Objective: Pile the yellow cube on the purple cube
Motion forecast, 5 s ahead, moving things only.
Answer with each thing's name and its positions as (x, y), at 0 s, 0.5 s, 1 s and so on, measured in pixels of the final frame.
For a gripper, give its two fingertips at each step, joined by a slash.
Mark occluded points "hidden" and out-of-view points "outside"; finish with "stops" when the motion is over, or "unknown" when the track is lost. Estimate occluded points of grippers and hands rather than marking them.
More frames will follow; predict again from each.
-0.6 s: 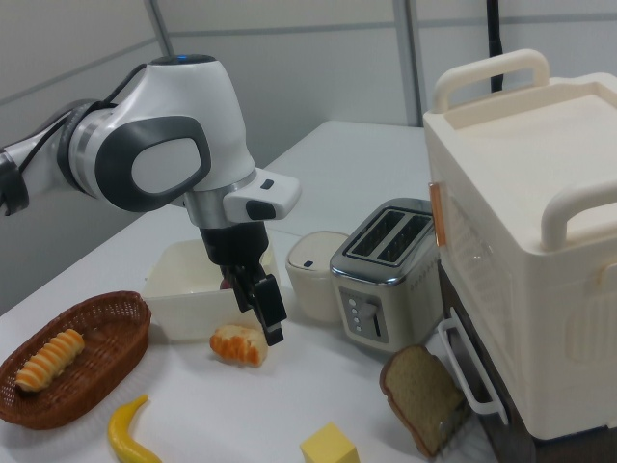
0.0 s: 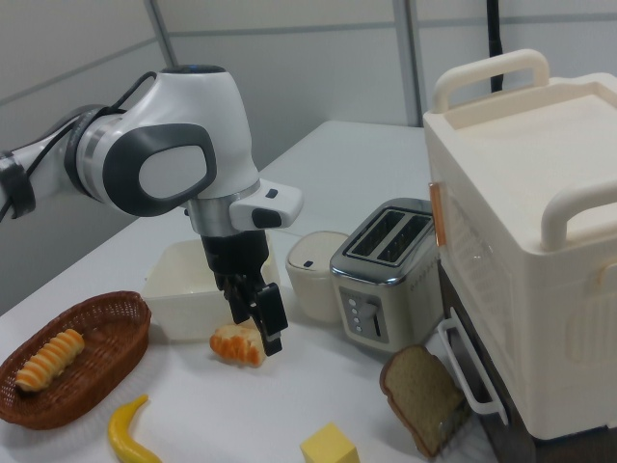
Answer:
gripper: (274, 350)/(245, 322) (280, 356)/(251, 326) (324, 424)/(296, 388) (334, 457)/(306, 421) outside/(313, 436) outside/(318, 444) (343, 453)/(310, 428) outside/(315, 445) outside/(309, 461) outside/(322, 458) outside

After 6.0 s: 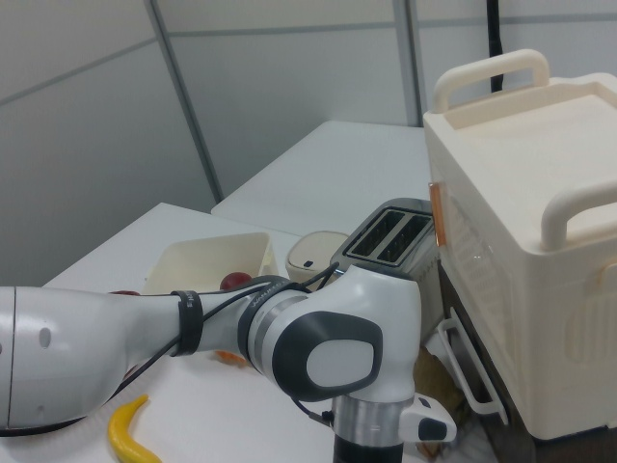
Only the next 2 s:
gripper: outside outside outside (313, 388)/(269, 352) (256, 323)/(215, 301)

